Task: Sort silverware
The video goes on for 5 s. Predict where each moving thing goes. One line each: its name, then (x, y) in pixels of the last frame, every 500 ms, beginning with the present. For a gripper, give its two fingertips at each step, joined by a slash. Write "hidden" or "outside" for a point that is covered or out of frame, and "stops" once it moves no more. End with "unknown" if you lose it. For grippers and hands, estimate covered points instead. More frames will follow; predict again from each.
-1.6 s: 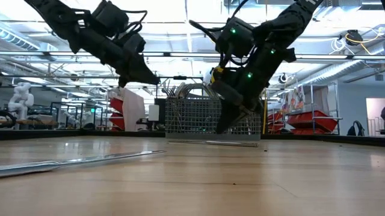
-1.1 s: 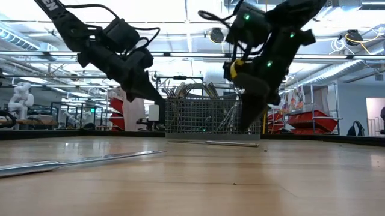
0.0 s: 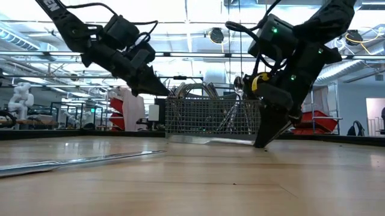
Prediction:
robot's left gripper: (169, 93)/(169, 92) (184, 106)/(185, 103) (187, 103)/(188, 100) (187, 103)/(188, 100) (176, 117)/(176, 114) (167, 137)/(162, 140) (169, 154)/(164, 158) (169, 153)/(169, 153) (159, 138)/(155, 141) (169, 139)/(161, 146) (165, 152)/(161, 154)
robot's right gripper: (270, 161)/(270, 161) (262, 150)/(262, 150) (263, 120)/(263, 120) (258, 145)/(258, 145) (259, 152)/(259, 152) (260, 153)/(260, 153) (260, 153)/(260, 153) (255, 151)/(255, 151) (259, 154)/(259, 154) stops

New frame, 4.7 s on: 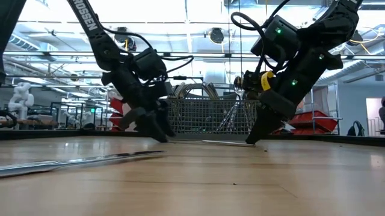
robot's left gripper: (167, 148)/(158, 154) (162, 155)/(162, 155) (162, 139)/(160, 141) (156, 142)/(147, 143) (161, 143)/(150, 143) (162, 158)/(153, 158) (160, 158)/(158, 159) (162, 151)/(161, 151) (165, 144)/(165, 144) (178, 129)/(178, 129) (170, 130)/(170, 130)
robot's right gripper: (260, 155)/(260, 155) (260, 155)/(260, 155) (261, 155)/(261, 155) (265, 157)/(265, 157) (265, 157)/(265, 157) (265, 157)/(265, 157) (265, 157)/(265, 157) (265, 149)/(265, 149) (242, 110)/(242, 110) (218, 94)/(220, 93) (224, 128)/(224, 125)

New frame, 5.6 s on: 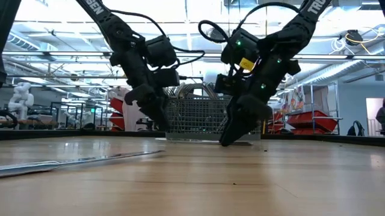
robot's left gripper: (168, 128)/(168, 129) (163, 121)/(162, 121) (161, 122)/(160, 122) (154, 123)/(153, 123) (157, 98)/(157, 98) (148, 99)/(148, 98) (143, 121)/(144, 119) (137, 134)/(150, 119) (150, 143)/(163, 126) (144, 149)/(160, 132) (139, 153)/(155, 136)
robot's right gripper: (225, 147)/(223, 145) (230, 139)/(229, 137) (246, 157)/(246, 156) (243, 152)/(243, 152) (238, 135)/(238, 135) (246, 143)/(246, 143) (248, 146)/(248, 146) (246, 145)/(246, 145) (245, 144)/(245, 144) (242, 142)/(242, 142) (241, 142)/(241, 142)

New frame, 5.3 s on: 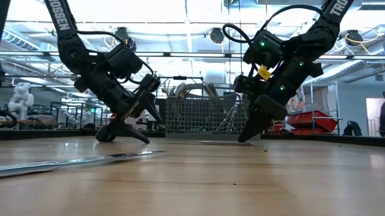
silver table knife: (208, 143) (209, 143) (209, 143) (209, 143) (209, 143) (209, 143) (210, 143) (213, 143) (217, 143) stops
robot's left gripper: (139, 153)/(156, 137) (148, 152)/(163, 136) (154, 147)/(159, 142) (154, 145)/(157, 143) (145, 153)/(158, 141) (157, 154)/(169, 143) (167, 147)/(168, 146) (169, 132)/(169, 131) (163, 137)/(169, 132) (159, 150)/(172, 138) (161, 153)/(173, 142)
robot's right gripper: (241, 142)/(241, 142) (241, 141)/(241, 141) (240, 141)/(240, 140) (240, 141)/(240, 141) (240, 141)/(240, 141) (240, 141)/(240, 141) (240, 141)/(240, 141) (246, 145)/(246, 145) (259, 152)/(259, 152) stops

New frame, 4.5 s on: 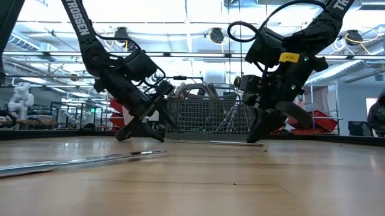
robot's left gripper: (159, 150)/(172, 138) (161, 153)/(173, 142) (166, 151)/(169, 149) (163, 149)/(173, 139) (156, 151)/(166, 139) (148, 153)/(159, 144) (154, 156)/(165, 146) (150, 158)/(161, 147) (155, 157)/(156, 155) (156, 151)/(156, 151) (155, 153)/(158, 150)
robot's right gripper: (259, 152)/(259, 152) (259, 152)/(259, 152) (259, 152)/(259, 152) (259, 152)/(259, 152) (259, 152)/(259, 152) (259, 152)/(259, 152) (259, 152)/(259, 152) (256, 152)/(256, 152) (255, 150)/(255, 150) (239, 133)/(239, 133) (246, 137)/(245, 137)

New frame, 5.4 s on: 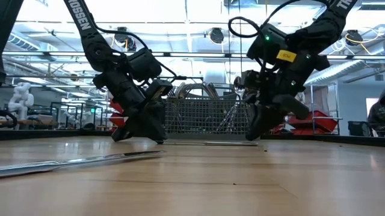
silver table knife: (209, 143) (208, 143) (207, 143) (206, 143) (206, 144) (203, 143) (196, 143) (187, 145) stops
robot's left gripper: (155, 153)/(158, 150) (151, 154)/(155, 150) (137, 154)/(147, 143) (135, 156)/(149, 142) (140, 159)/(152, 144) (138, 162)/(148, 151) (133, 159)/(143, 149) (126, 161)/(132, 151) (115, 156)/(122, 146) (64, 135)/(75, 129) (85, 119)/(98, 109)
robot's right gripper: (249, 139)/(248, 138) (256, 144)/(256, 144) (254, 144)/(253, 144) (250, 142)/(250, 142) (250, 142)/(249, 141) (251, 143)/(251, 143) (248, 147)/(248, 147) (228, 124)/(228, 124) (231, 134)/(231, 134) (228, 133)/(228, 133) (231, 135)/(231, 135)

